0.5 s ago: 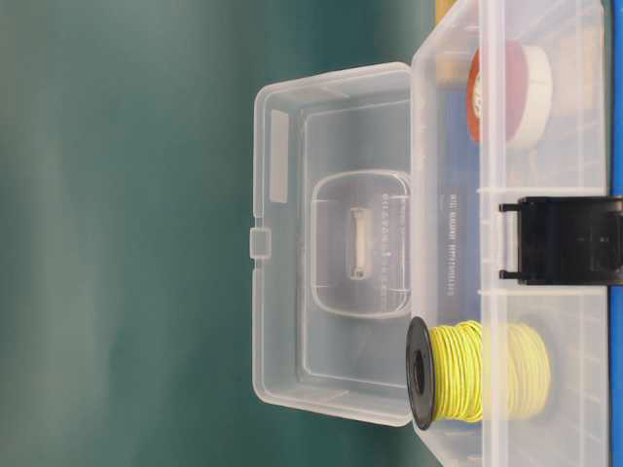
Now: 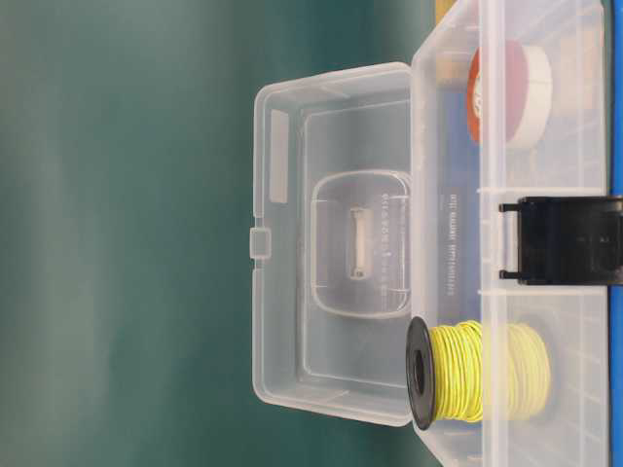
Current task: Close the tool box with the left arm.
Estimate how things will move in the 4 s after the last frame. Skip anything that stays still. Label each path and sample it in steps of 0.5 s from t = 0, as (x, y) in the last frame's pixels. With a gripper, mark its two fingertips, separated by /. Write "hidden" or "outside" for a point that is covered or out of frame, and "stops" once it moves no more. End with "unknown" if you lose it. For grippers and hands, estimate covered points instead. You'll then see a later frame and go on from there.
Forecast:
clear plastic toolbox lid: (333, 244) (333, 244) (333, 244) (333, 244) (321, 244) (310, 244) (311, 243) (395, 239) (414, 238)
black robot gripper: outside outside outside (275, 295)/(268, 289) (254, 301)/(246, 295) (233, 308)/(224, 302) (274, 345)/(260, 330) (297, 401)/(287, 385) outside

